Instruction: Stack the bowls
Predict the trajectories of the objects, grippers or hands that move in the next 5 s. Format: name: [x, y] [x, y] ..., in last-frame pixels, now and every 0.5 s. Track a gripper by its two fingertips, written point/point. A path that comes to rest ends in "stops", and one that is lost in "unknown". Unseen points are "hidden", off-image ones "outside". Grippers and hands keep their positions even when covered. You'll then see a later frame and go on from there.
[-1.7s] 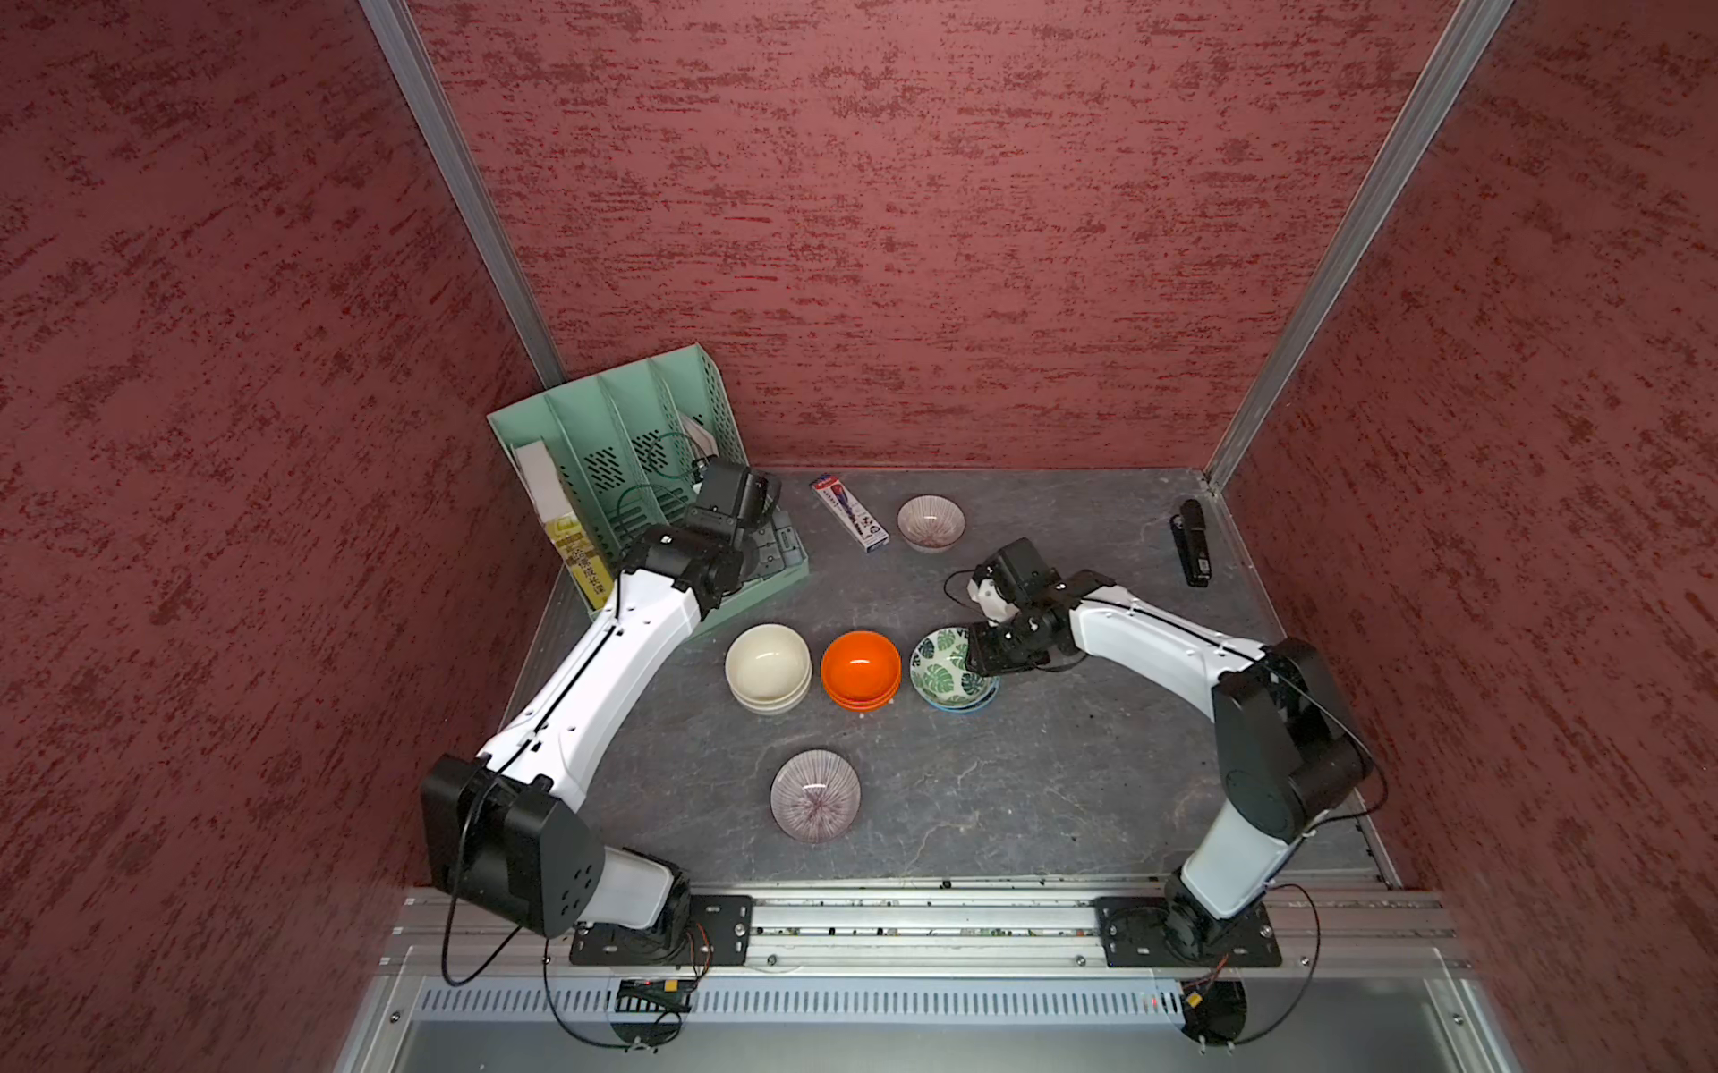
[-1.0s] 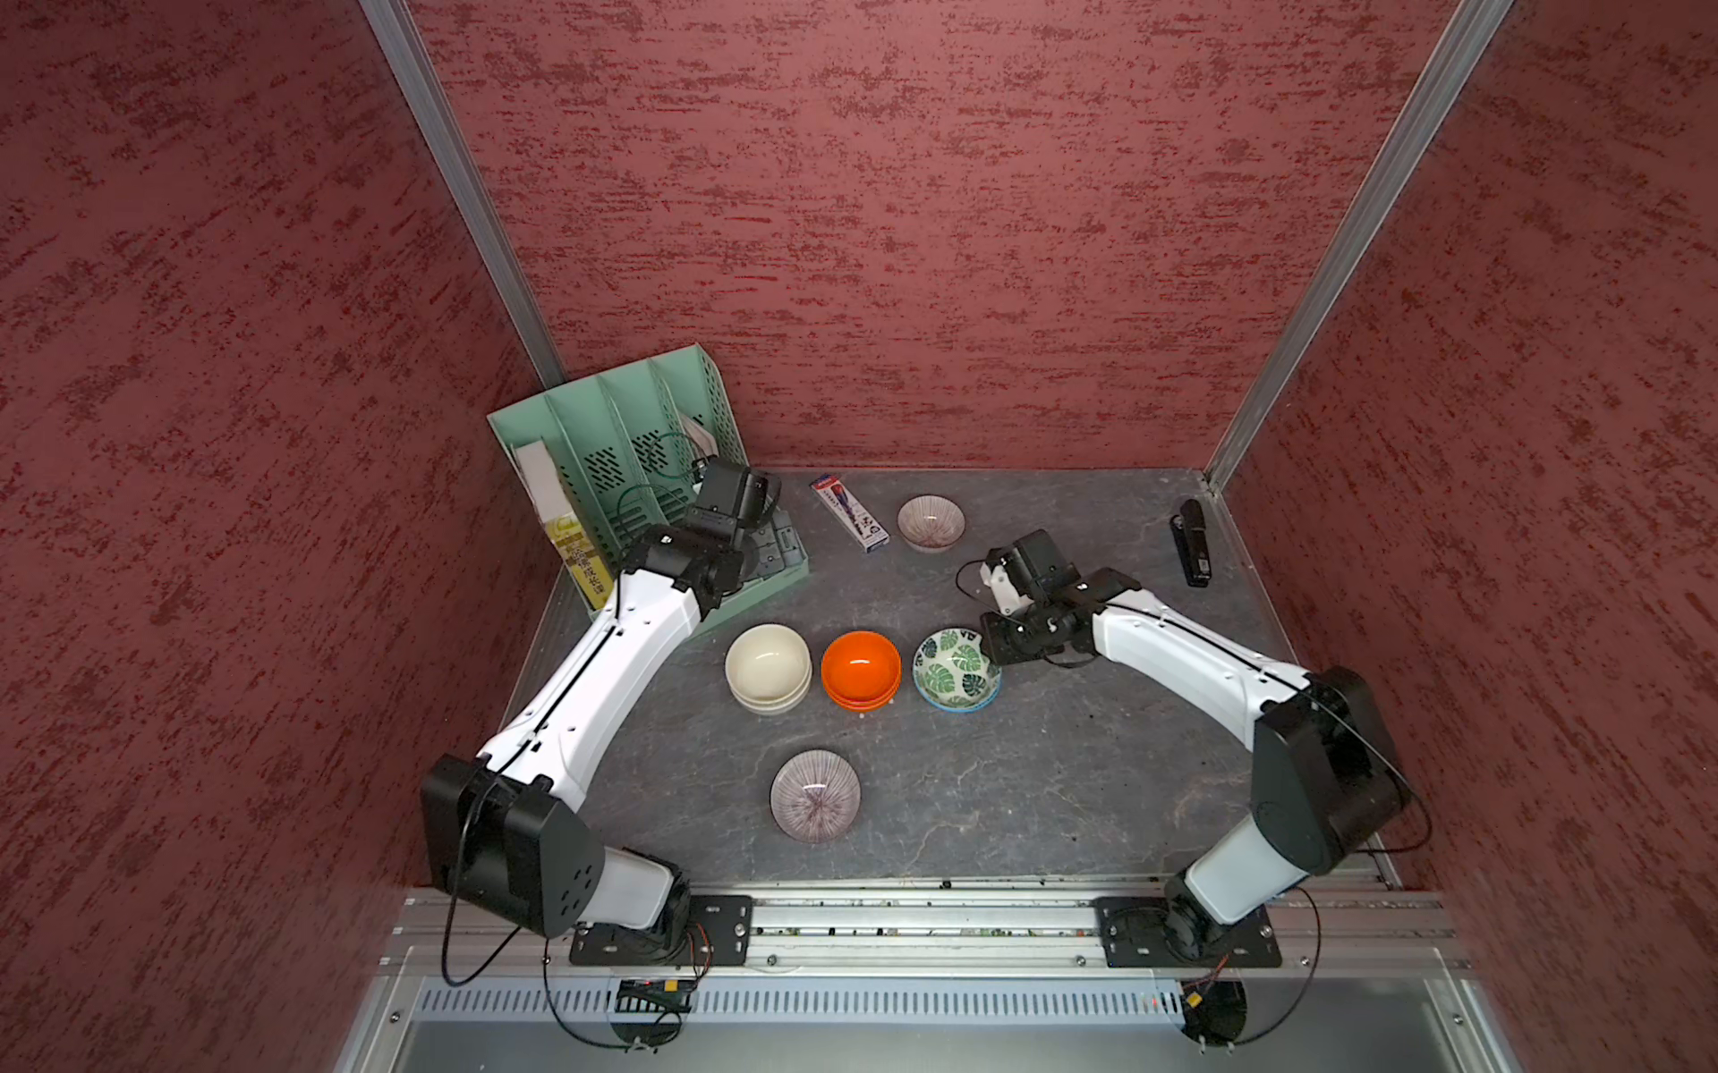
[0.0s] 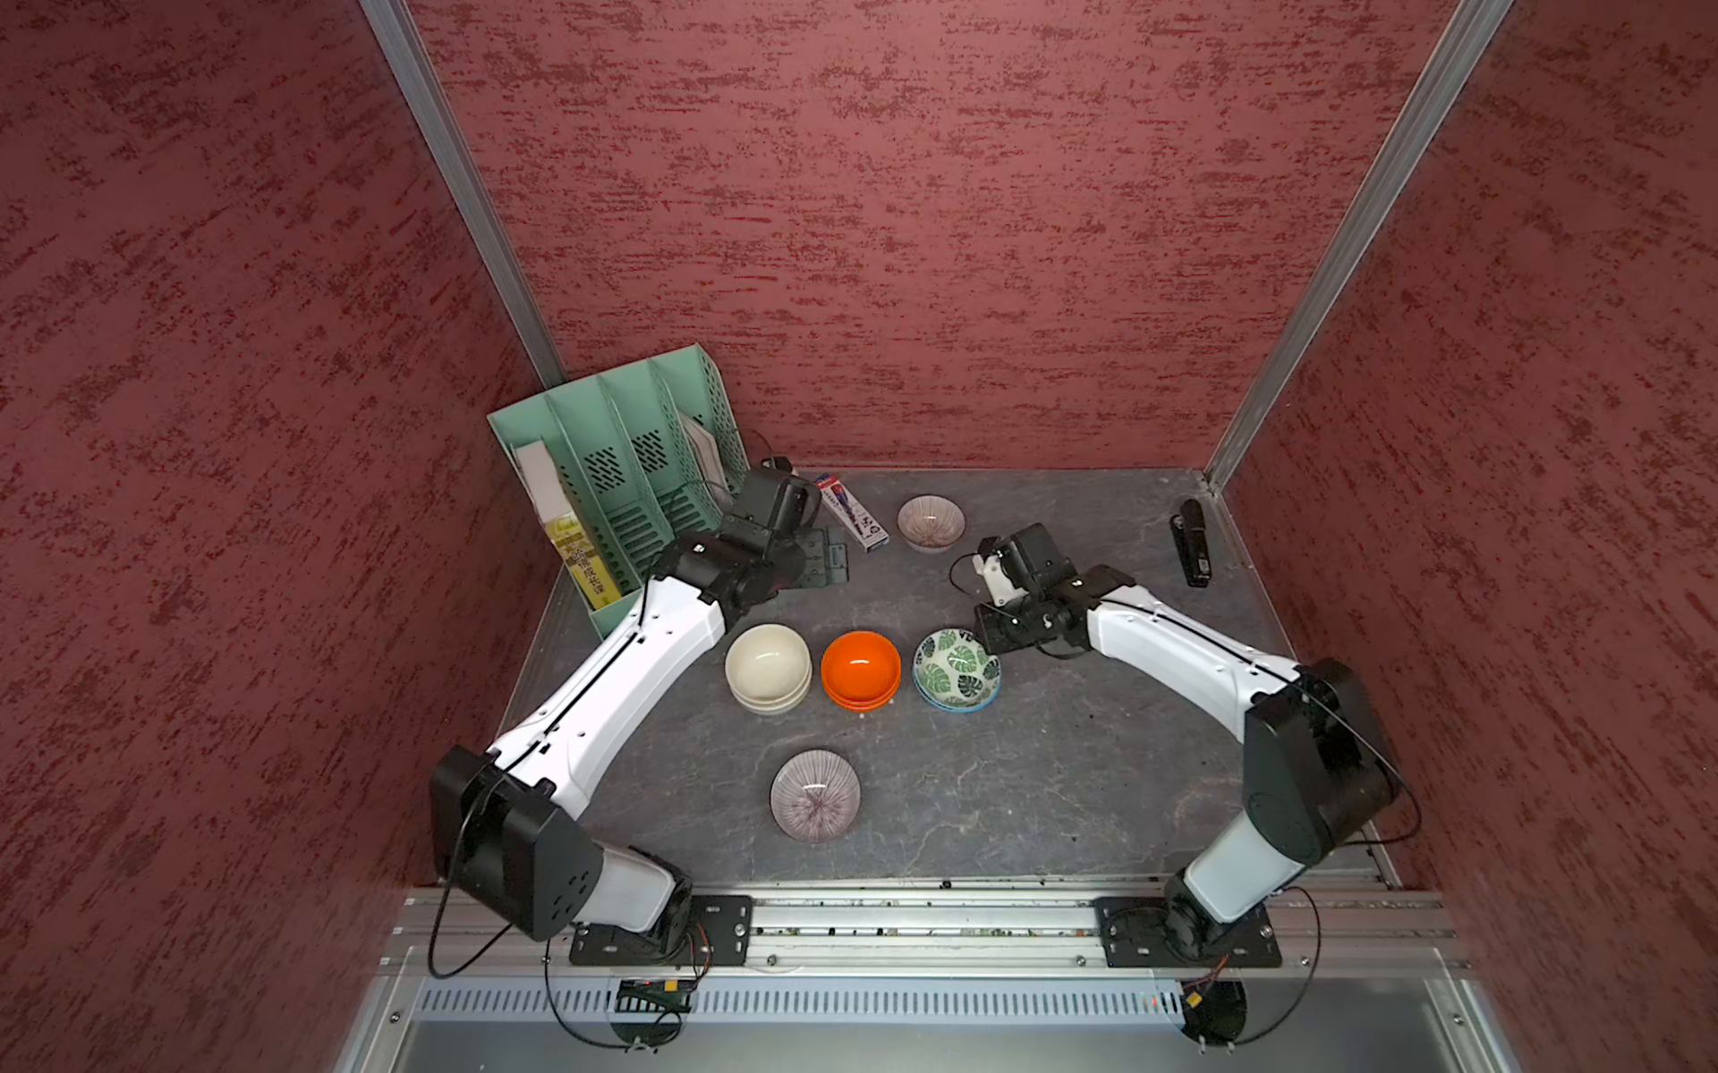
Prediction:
small pink bowl: [929, 523] [929, 523] [929, 523] [929, 523] [929, 523] [929, 523] [933, 532] [1034, 555] [1050, 646] [1039, 657] [1041, 665]
robot's left gripper: [771, 554]/[838, 550] [778, 560]/[844, 558] [752, 553]/[820, 545] [731, 550]/[799, 537] [724, 547]/[792, 533] [725, 550]/[791, 536] [723, 554]/[789, 539] [731, 553]/[798, 540] stops
robot's right gripper: [976, 636]/[992, 632] [970, 633]/[989, 628] [948, 554]/[980, 554] [964, 521]/[994, 530] [959, 523]/[988, 532] [956, 529]/[972, 535] [962, 532]/[966, 534] [1067, 565]/[1071, 567] [1084, 653]/[1089, 654] [1072, 664]/[1076, 665] [1074, 674]/[1078, 675]

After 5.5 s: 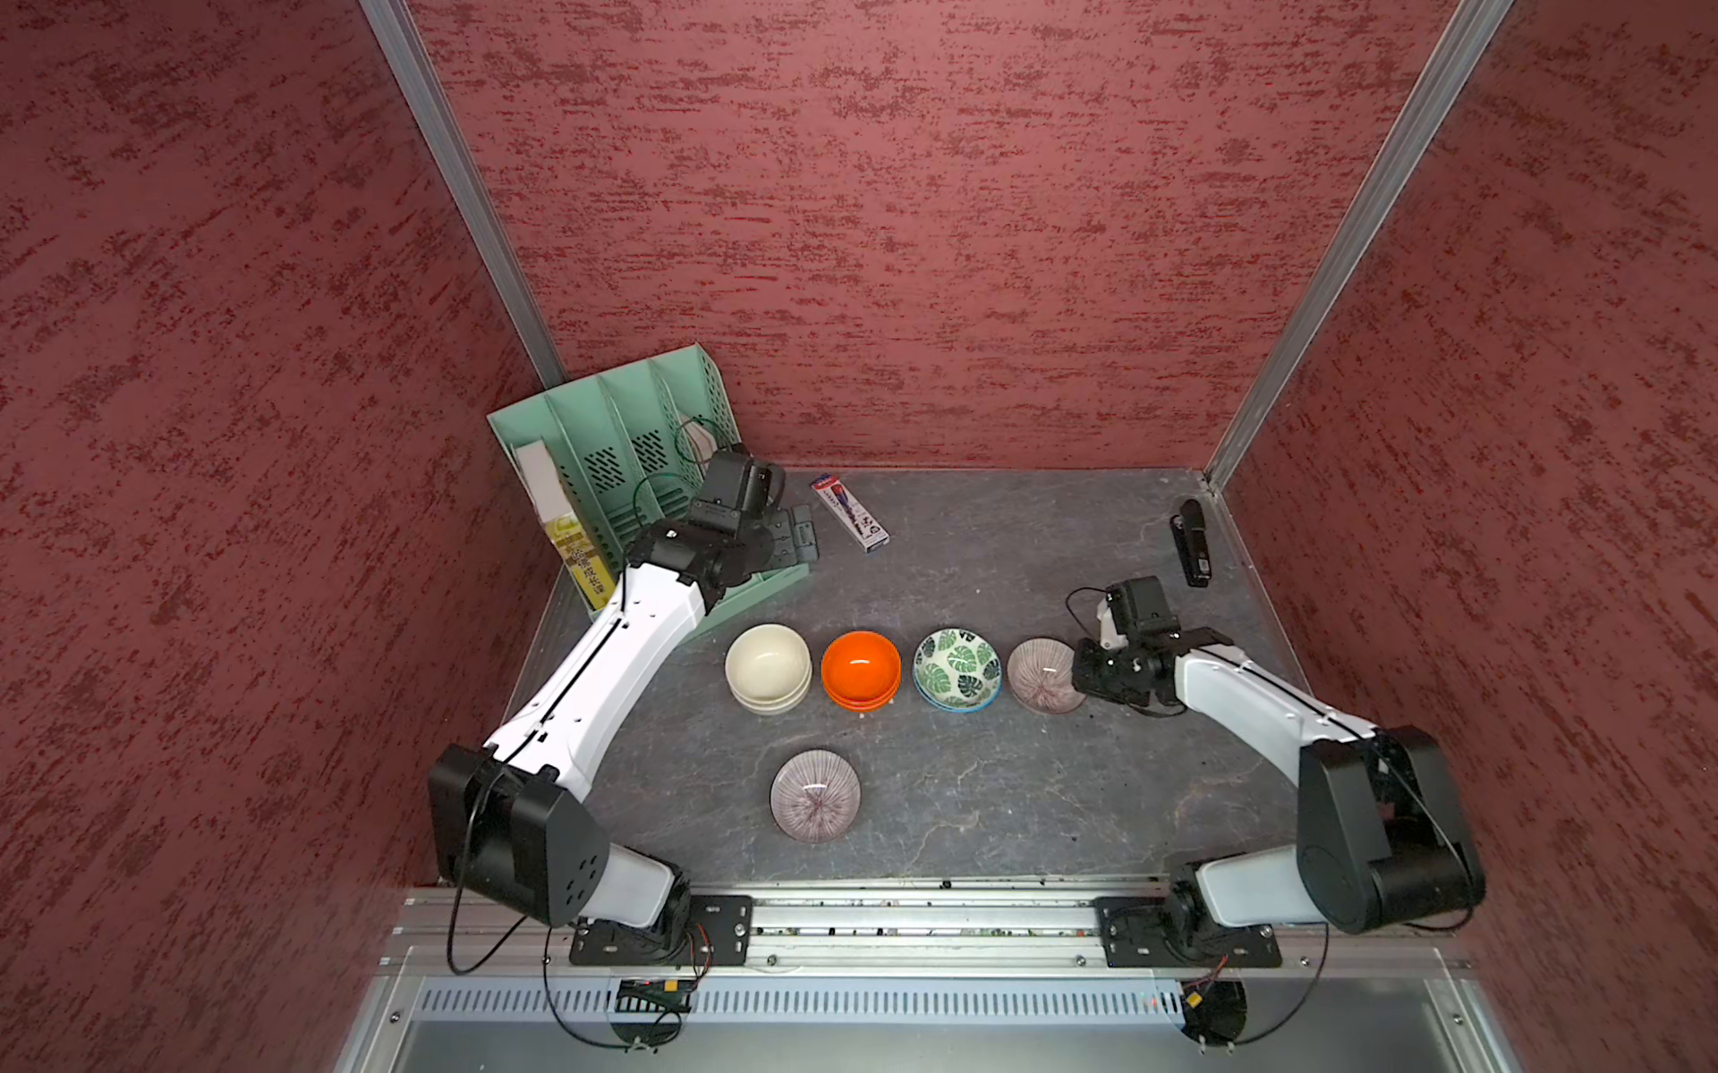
pink patterned bowl: [813, 794] [813, 794] [813, 794] [813, 794] [813, 794] [813, 794] [813, 794] [813, 794] [813, 794] [851, 749] [899, 693]
robot's left gripper: [739, 544]/[807, 532] [736, 543]/[804, 530] [735, 542]/[803, 530] [735, 542]/[803, 530] [735, 542]/[803, 530] [735, 542]/[803, 530] [734, 543]/[802, 531] [701, 544]/[770, 526] stops
robot's right gripper: [1074, 678]/[1084, 681] [1077, 678]/[1087, 681] [1077, 675]/[1084, 678] [1074, 676]/[1080, 678] [1075, 678]/[1080, 679] [1071, 680]/[1084, 683] [1057, 644]/[1085, 649] [853, 752]/[878, 732] [844, 767]/[870, 747] [842, 775]/[851, 768] [863, 732]/[867, 729]

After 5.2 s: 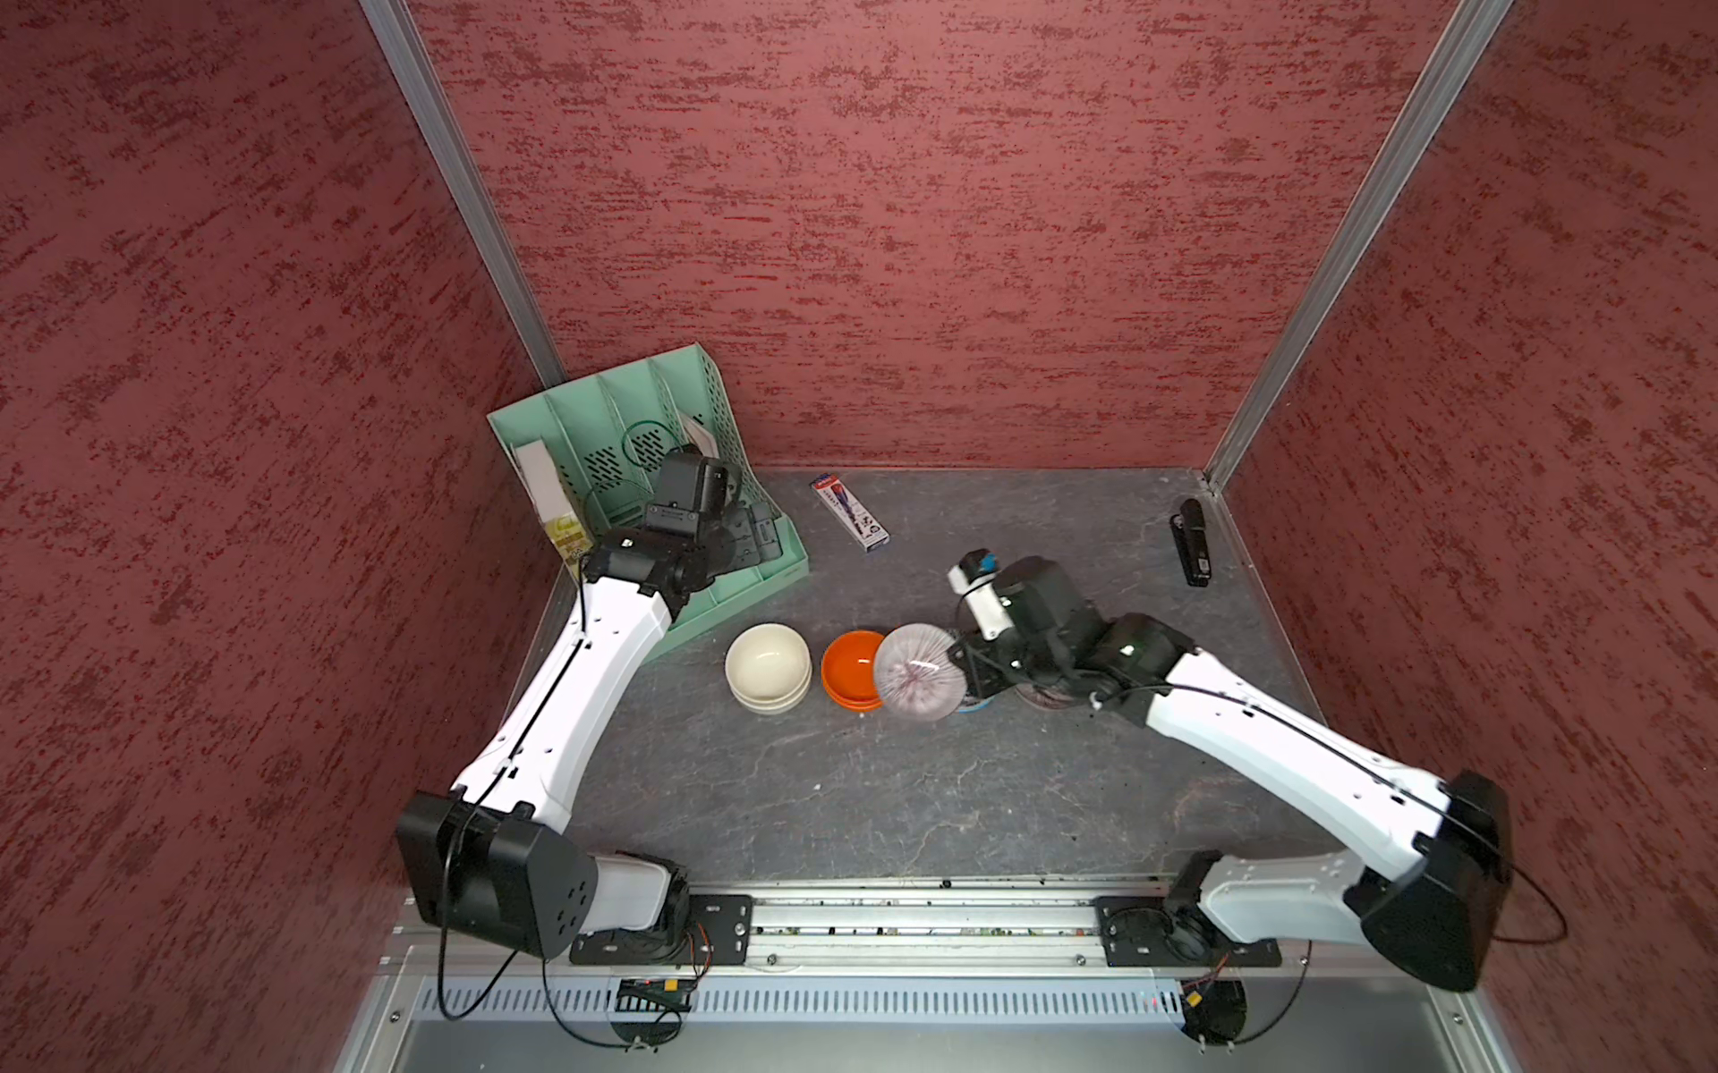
pink patterned bowl: [918, 671] [1050, 649] stops
robot's right gripper: [951, 656]/[955, 655] [1083, 650]/[1087, 651] [1079, 660]/[1083, 661] [1079, 661]/[1083, 662] [1080, 664]/[1084, 664] [1074, 658]/[1094, 661] [1083, 655]/[1091, 656] [1081, 657]/[1084, 658] [1080, 648]/[1093, 650] [1070, 652]/[1099, 656] [1066, 609]/[1130, 617]

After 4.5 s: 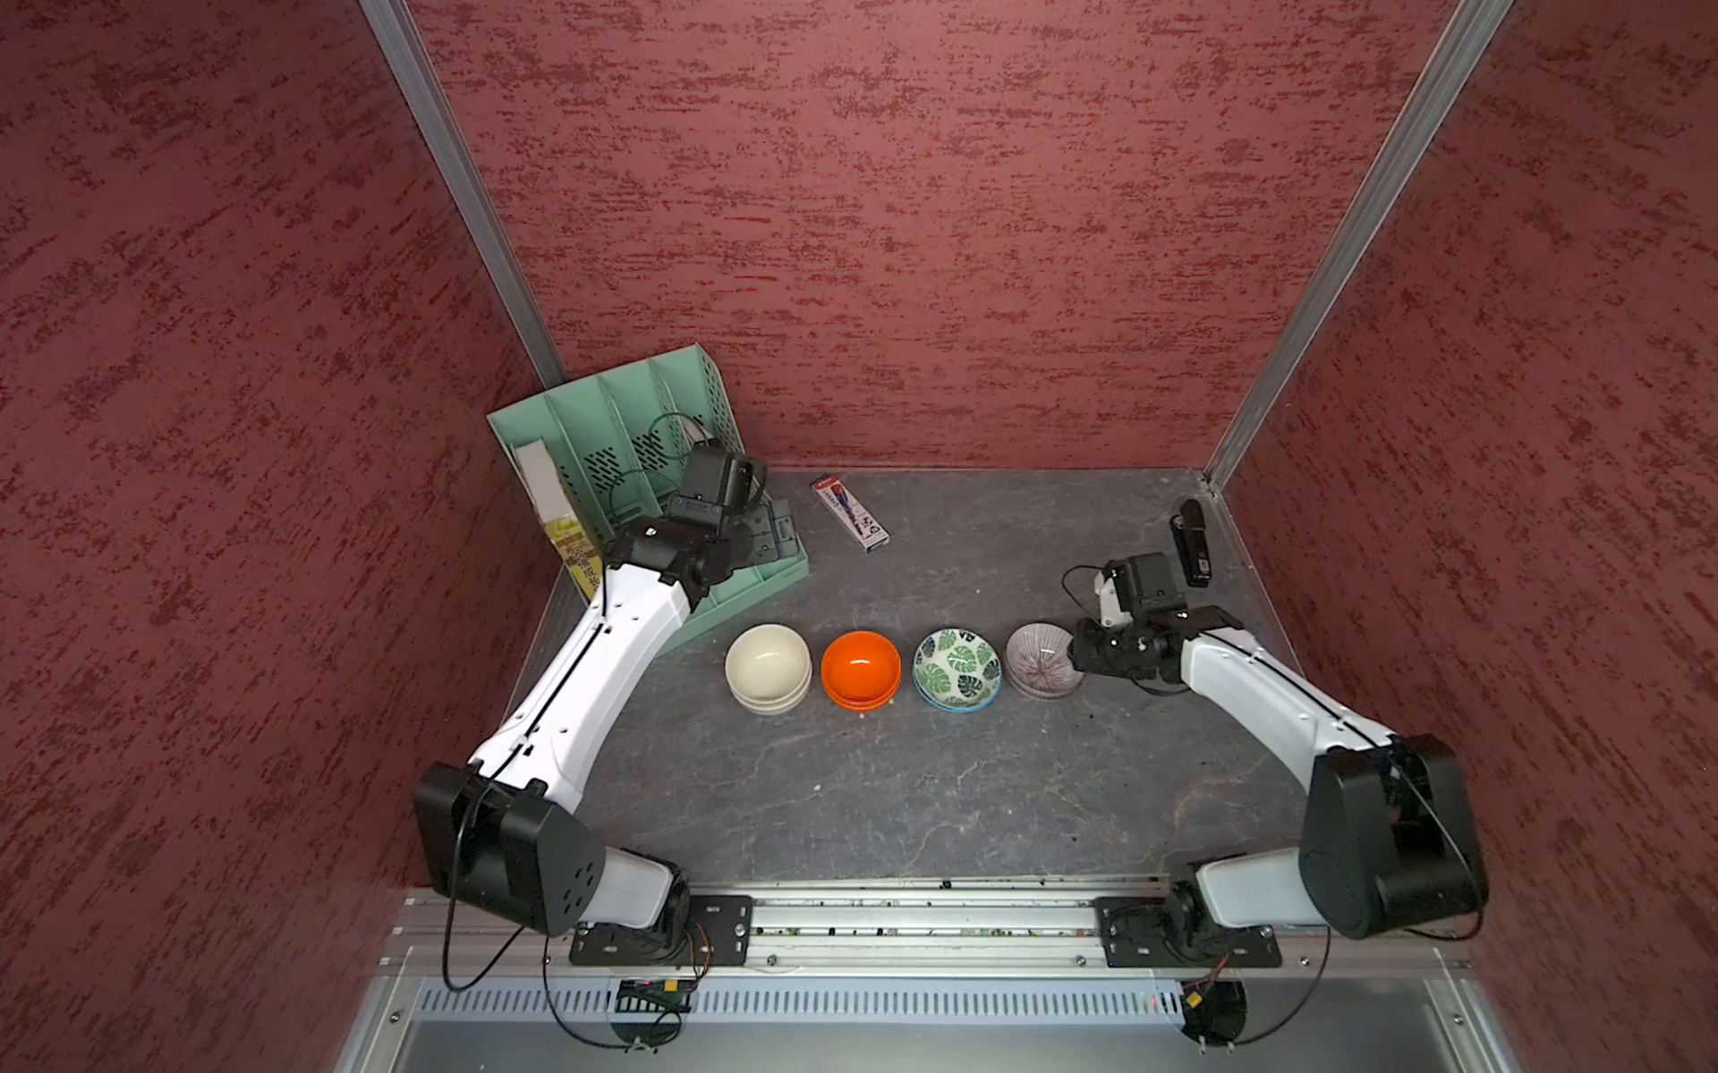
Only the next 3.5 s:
robot's left gripper: [714, 541]/[783, 527] [687, 543]/[758, 529] [671, 572]/[740, 560] [672, 593]/[738, 583] [660, 607]/[724, 595] stops
robot's right gripper: [1070, 652]/[1099, 656] [1066, 609]/[1130, 617] [1097, 593]/[1164, 601] [1099, 599]/[1167, 598] [1091, 594]/[1156, 593] [1080, 607]/[1143, 604] stops

